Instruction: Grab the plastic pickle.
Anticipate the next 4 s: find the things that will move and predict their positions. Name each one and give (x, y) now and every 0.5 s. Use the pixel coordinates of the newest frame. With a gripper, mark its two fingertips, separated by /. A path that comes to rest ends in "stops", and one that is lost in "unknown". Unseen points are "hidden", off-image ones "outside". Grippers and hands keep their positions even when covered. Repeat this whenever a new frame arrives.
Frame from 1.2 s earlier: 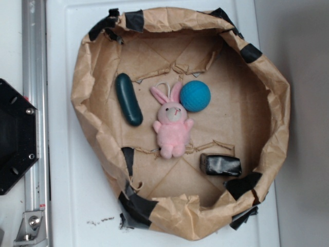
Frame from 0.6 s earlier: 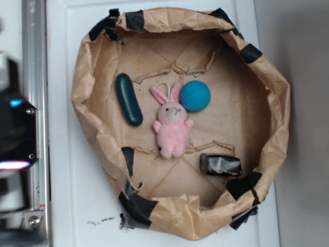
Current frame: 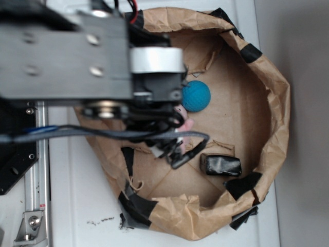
pink plush bunny: (172, 125) (172, 125) (172, 125) (171, 124) (167, 124) (169, 122) (176, 118) (184, 114) (186, 114)
blue dimpled ball: (195, 96) hidden hidden hidden (193, 97) (193, 96) (197, 90) (201, 83) (203, 83)
robot gripper: (149, 93)/(145, 139) (173, 74)/(170, 120) (175, 70)/(174, 116) (166, 72)/(167, 117) (131, 81)/(140, 126) (125, 79)/(132, 124) (130, 79)/(138, 122) (135, 82)/(146, 124) (137, 83)/(148, 125)

